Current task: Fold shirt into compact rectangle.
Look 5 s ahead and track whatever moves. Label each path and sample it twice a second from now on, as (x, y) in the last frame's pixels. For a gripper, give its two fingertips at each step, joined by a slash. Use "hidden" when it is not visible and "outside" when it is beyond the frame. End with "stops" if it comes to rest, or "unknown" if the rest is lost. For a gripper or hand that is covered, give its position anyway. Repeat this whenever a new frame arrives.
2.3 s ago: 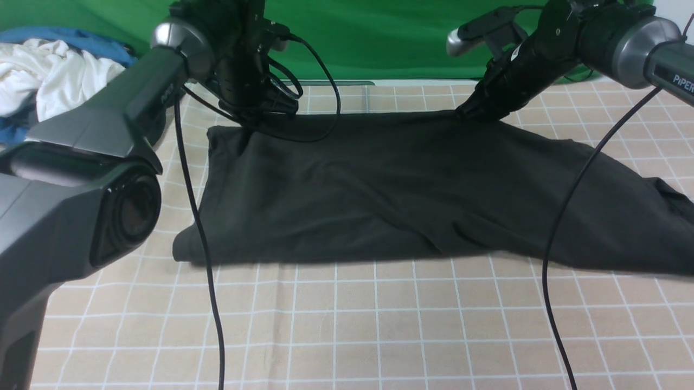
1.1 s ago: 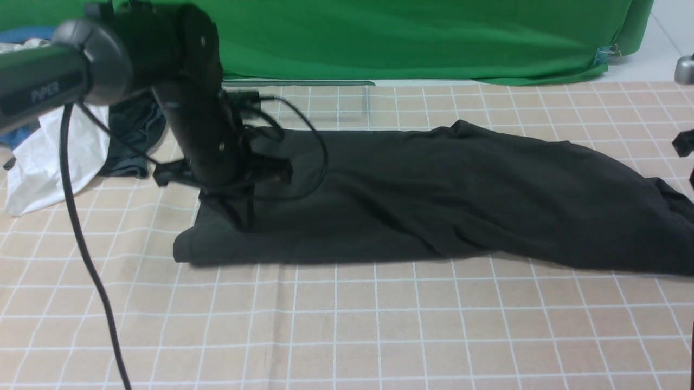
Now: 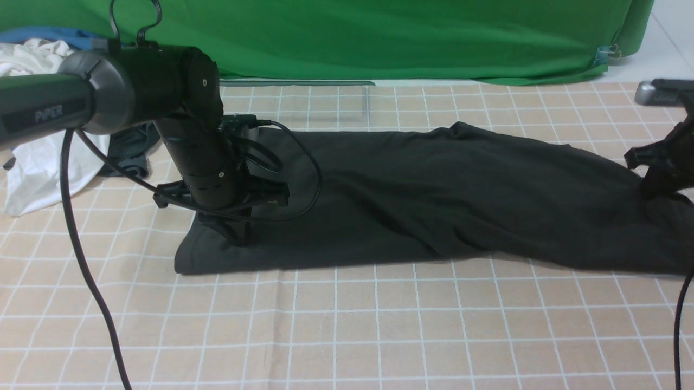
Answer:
robot's left gripper: (242, 239)/(243, 239) (241, 241)/(242, 241) (236, 233)/(237, 233) (224, 247)/(225, 247) (229, 248)/(230, 248) (230, 247)/(231, 247) (231, 247)/(232, 247) (224, 220)/(225, 220) (212, 201)/(213, 201) (207, 207)/(208, 207) (199, 191)/(200, 191)
robot's right gripper: (646, 191)/(650, 191) (664, 164)/(671, 163) (665, 167)/(693, 164) outside outside outside outside outside (685, 215)/outside (692, 219)/outside outside

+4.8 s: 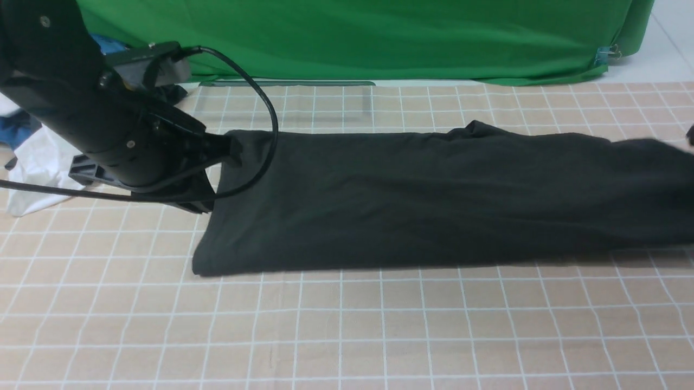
dark gray shirt: (444, 199) (425, 193) (375, 192) (347, 197) (344, 200) (344, 200) (344, 200) (344, 200) (335, 199) stops
robot's left gripper: (203, 202)/(204, 201) (196, 185)/(198, 185) (212, 180)/(213, 179) (197, 160)/(199, 160) (194, 168)/(195, 168) (191, 167)/(192, 167) (240, 158)/(241, 158) (287, 174)/(288, 174) (239, 166)/(240, 165) (198, 143)/(199, 142) (182, 246)/(202, 239)
robot's right gripper: outside (640, 83)/(651, 84) (387, 50)/(397, 53) (279, 112)/(289, 115) (250, 146)/(260, 149) (257, 117)/(291, 122) (468, 42)/(470, 41) (521, 108)/(524, 107) (529, 111)/(532, 110) (492, 156)/(514, 152) (465, 185)/(497, 179)

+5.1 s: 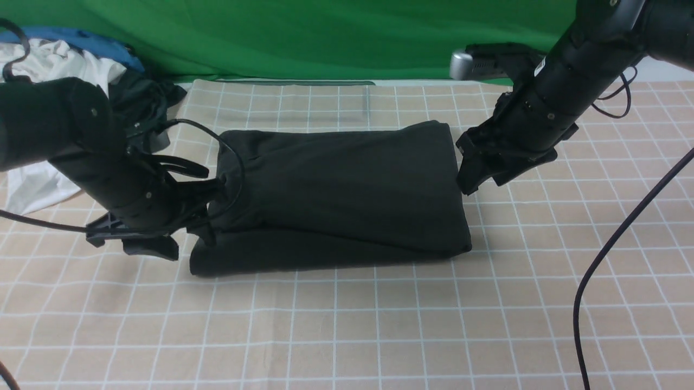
dark gray shirt: (333, 198) (333, 198) (335, 198) (349, 211) (360, 236) (367, 252) stops
robot's left gripper: (179, 250)/(210, 239) (195, 262)/(226, 253) (210, 257)/(212, 257) (214, 266)/(216, 265) (195, 308)/(198, 307) (179, 269)/(195, 264) (74, 162)/(76, 162) (52, 252)/(53, 251) (42, 225)/(43, 224) (18, 226)/(19, 226) (47, 323)/(48, 323)
robot's right gripper: (461, 185)/(493, 178) (453, 201)/(492, 193) (443, 233)/(479, 229) (470, 238)/(478, 237) (497, 290)/(505, 289) (505, 264)/(524, 258) outside outside outside outside outside

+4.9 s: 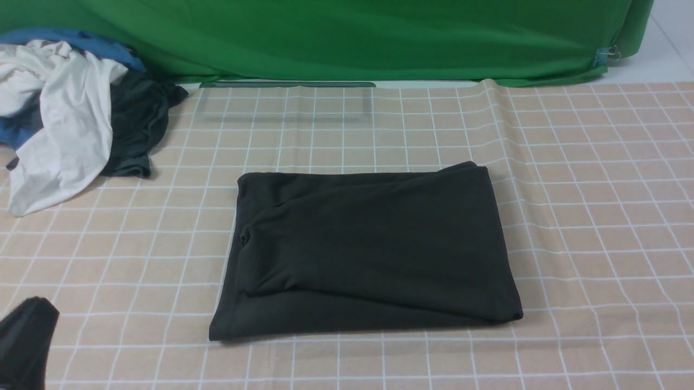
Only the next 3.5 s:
robot's left gripper: (33, 306)/(34, 306) (55, 335)/(56, 335) stops

